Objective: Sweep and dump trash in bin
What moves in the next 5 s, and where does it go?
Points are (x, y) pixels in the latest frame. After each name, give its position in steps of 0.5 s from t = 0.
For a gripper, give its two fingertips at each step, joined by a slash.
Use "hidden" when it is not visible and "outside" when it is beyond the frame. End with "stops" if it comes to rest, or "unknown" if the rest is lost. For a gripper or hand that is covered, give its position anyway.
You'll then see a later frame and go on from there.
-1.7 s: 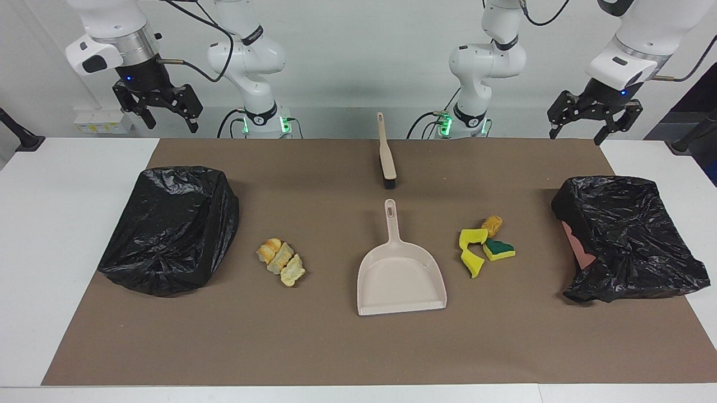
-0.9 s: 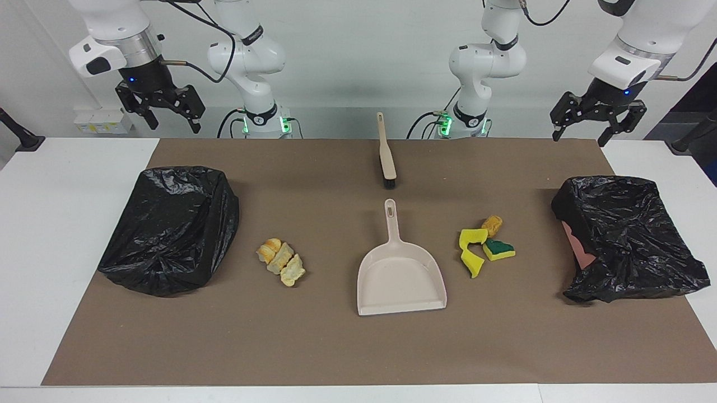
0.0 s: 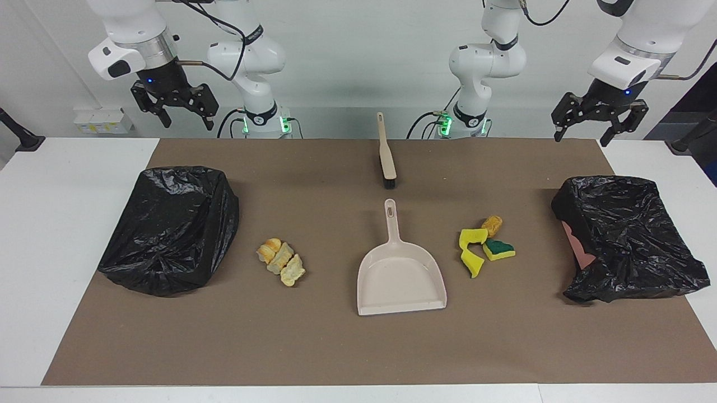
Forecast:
robot's left gripper: (560, 139)/(603, 143) (559, 139)/(601, 143) (559, 139)/(601, 143) (557, 139)/(600, 143) (550, 139)/(592, 144) (512, 127)/(551, 134) (486, 111)/(522, 119) (469, 107)/(503, 114) stops
robot's right gripper: (170, 125)/(209, 128) (170, 125)/(209, 128) (177, 127)/(216, 128) (200, 142)/(239, 141) (247, 174)/(284, 169) (297, 208)/(332, 203) (325, 216)/(359, 211) (367, 223)/(398, 217) (373, 223)/(404, 217) (382, 225)/(400, 221) (383, 226)/(394, 224)

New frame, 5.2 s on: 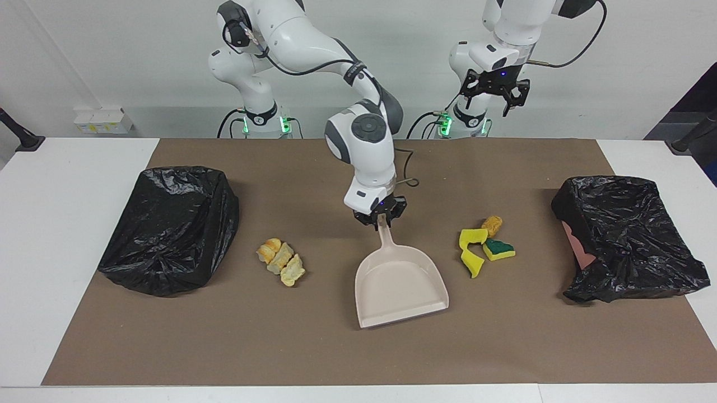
beige dustpan: (399, 279) (380, 272) (355, 262) (345, 255) (344, 252) (344, 252) (344, 252) (352, 251) (371, 245) (390, 238) (402, 232)
beige hand brush: hidden (387, 154) (387, 154) (387, 154) (387, 154) (381, 154) (388, 161) (429, 179) (472, 192) (504, 203) (520, 215)
robot's left gripper: (469, 107)/(504, 114) (451, 110)/(484, 116) (412, 111)/(442, 118) (379, 121)/(406, 127) (367, 131)/(391, 135) (372, 132)/(387, 134) (378, 136)/(386, 137) (417, 155)/(425, 154) (462, 166)/(470, 164) (496, 175)/(503, 172) (497, 195)/(504, 191)
robot's right gripper: (377, 229)/(388, 226) (340, 224)/(350, 218) (303, 234)/(309, 224) (293, 237)/(297, 227) (296, 237)/(299, 227) (296, 237)/(299, 227) (296, 237)/(299, 227) (300, 236)/(304, 226) (332, 225)/(336, 216) (352, 222)/(356, 213) (358, 217)/(361, 207)

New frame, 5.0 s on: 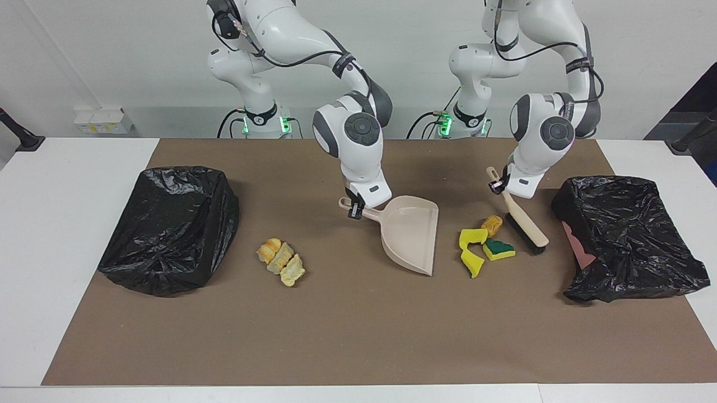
beige dustpan: (402, 232) (402, 233) (399, 234) (398, 233) (398, 233) (398, 233) (398, 233) (398, 233) (398, 233) (391, 232) (338, 213)
beige hand brush: (521, 214) (508, 226) (459, 227) (427, 221) (467, 230) (487, 253) (474, 247) (440, 235) (447, 225) (461, 220) (454, 208)
long yellow sponge scrap: (473, 237) (472, 237) (427, 229) (402, 223) (401, 223) (401, 223) (401, 223) (401, 217) (400, 215) (393, 214) (342, 193)
wedge-shaped yellow sponge scrap: (472, 262) (472, 262) (445, 266) (438, 264) (438, 264) (438, 264) (438, 264) (414, 256) (404, 253) (396, 252) (338, 235)
green and yellow sponge scrap: (499, 250) (495, 250) (441, 244) (412, 241) (410, 241) (410, 241) (410, 241) (403, 234) (399, 231) (391, 229) (339, 210)
golden brown nugget: (492, 226) (486, 225) (444, 220) (420, 213) (419, 213) (419, 213) (419, 213) (420, 214) (420, 214) (414, 213) (365, 193)
robot's left gripper: (497, 193)/(504, 190) (489, 201)/(497, 199) (449, 201)/(457, 201) (416, 196)/(424, 197) (458, 196)/(467, 197) (483, 220)/(492, 222) (477, 217)/(485, 220) (446, 203)/(454, 206) (450, 192)/(459, 196) (460, 187)/(468, 189) (445, 177)/(453, 177)
robot's right gripper: (358, 217)/(361, 208) (358, 216)/(361, 207) (354, 216)/(358, 207) (352, 215)/(356, 206) (352, 215)/(356, 206) (352, 215)/(356, 206) (352, 214)/(356, 205) (353, 214)/(357, 205) (353, 214)/(357, 205) (349, 214)/(353, 205) (284, 181)/(291, 171)

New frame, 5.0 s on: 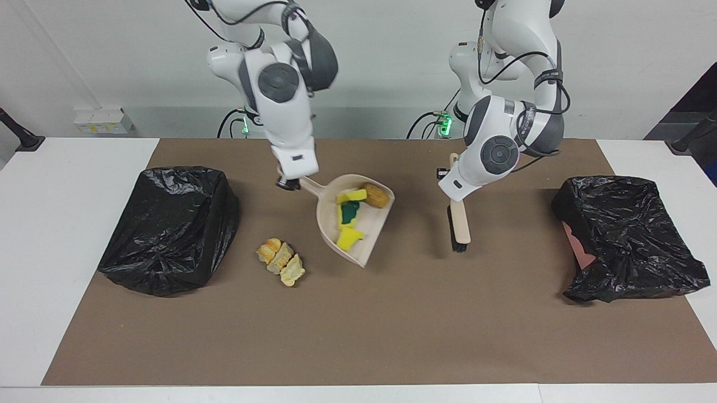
beige dustpan: (348, 216) (249, 189) (172, 187) (134, 188) (133, 186) (127, 183) (132, 177) (141, 166) (166, 155) (228, 174) (283, 196)
beige hand brush: (458, 210) (413, 187) (393, 167) (383, 158) stops
long yellow sponge scrap: (352, 196) (254, 169) (181, 170) (147, 172) (158, 175) (163, 174) (173, 173) (182, 175) (181, 182) stops
wedge-shaped yellow sponge scrap: (348, 237) (244, 214) (172, 212) (142, 213) (153, 214) (171, 218) (176, 217) stops
green and yellow sponge scrap: (348, 213) (250, 187) (176, 187) (141, 189) (150, 190) (153, 188) (168, 190) (180, 193) stops
golden brown nugget: (374, 196) (283, 172) (210, 172) (185, 178) (197, 184) (202, 186) (202, 186) (202, 186) (202, 186) hidden (202, 186)
robot's left gripper: (448, 179)/(457, 179) (406, 157)/(413, 157) (380, 135)/(387, 135) (373, 139)/(381, 138) (368, 140)/(386, 139) (388, 166)/(417, 165) (448, 174)/(483, 177) (512, 144)/(553, 149) (545, 140)/(587, 146) (552, 137)/(594, 142) (552, 137)/(594, 141)
robot's right gripper: (293, 186)/(299, 176) (191, 153)/(201, 144) (101, 150)/(111, 140) (68, 154)/(77, 145) (78, 158)/(85, 148) (75, 154)/(80, 143) (86, 155)/(89, 144) (97, 138)/(99, 127) (128, 107)/(133, 98) (184, 128)/(192, 122) (245, 146)/(256, 141)

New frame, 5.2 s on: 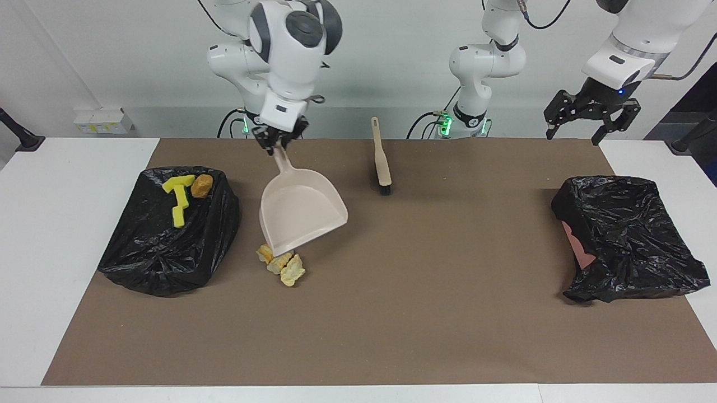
beige dustpan: (300, 204) (350, 238) (400, 266) (406, 278) (411, 289) stops
robot's left gripper: (552, 137)/(594, 141) (552, 137)/(594, 141) (552, 137)/(594, 141) (552, 137)/(594, 141) (545, 130)/(588, 136) (550, 120)/(592, 125) (539, 134)/(581, 140) (479, 188)/(518, 196) (421, 216)/(456, 222) (395, 226)/(428, 232) (387, 232)/(418, 237)
robot's right gripper: (271, 153)/(282, 150) (336, 185)/(348, 184) (386, 216)/(397, 214) (394, 236)/(405, 235) (394, 239)/(409, 237) (378, 210)/(410, 207) (367, 163)/(397, 159) (367, 135)/(394, 130) (363, 141)/(388, 137) (368, 141)/(386, 137) (374, 140)/(381, 139)

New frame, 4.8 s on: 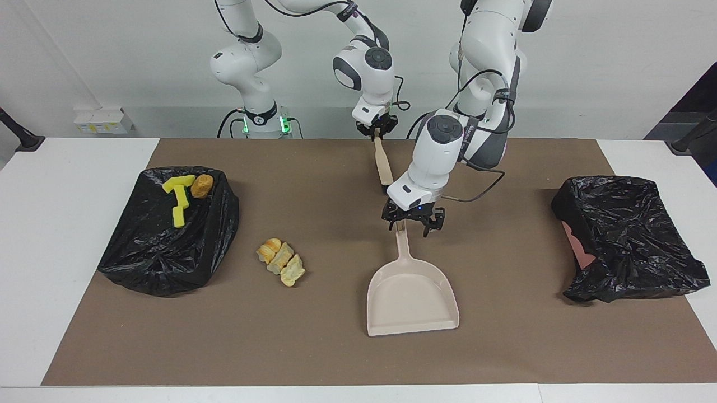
beige dustpan: (411, 290) (411, 290) (406, 290) (400, 281) (400, 263) (402, 249) (404, 233) stops
beige hand brush: (383, 160) (365, 161) (336, 169) (292, 190) (254, 219) (251, 241) (271, 246) (317, 234) (351, 220) (348, 210) (316, 233)
orange-crusted bread piece: (269, 250) (269, 250) (269, 250) (269, 250) (269, 250) (270, 250) (287, 249) (335, 242) (370, 225) (385, 217) (387, 217)
oblong bread piece: (280, 259) (280, 259) (280, 259) (280, 259) (280, 259) (280, 259) (297, 258) (343, 254) (378, 240) (395, 233) (397, 232)
pale bread piece: (292, 271) (292, 271) (292, 271) (292, 271) (292, 271) (292, 271) (303, 275) (334, 280) stops
robot's left gripper: (392, 229)/(423, 235) (382, 236)/(410, 240) (396, 244)/(407, 246) (417, 230)/(427, 234) (433, 220)/(440, 227) (446, 225)/(449, 233) (446, 215)/(449, 224) (446, 207)/(453, 221) (447, 213)/(451, 221) stops
robot's right gripper: (374, 140)/(381, 139) (369, 137)/(376, 137) (333, 141)/(341, 141) (288, 162)/(296, 162) (245, 188)/(254, 188) (236, 213)/(244, 212) (258, 217)/(266, 215) (303, 209)/(311, 206) (336, 194)/(343, 191) (342, 179)/(350, 175) (291, 199)/(299, 196)

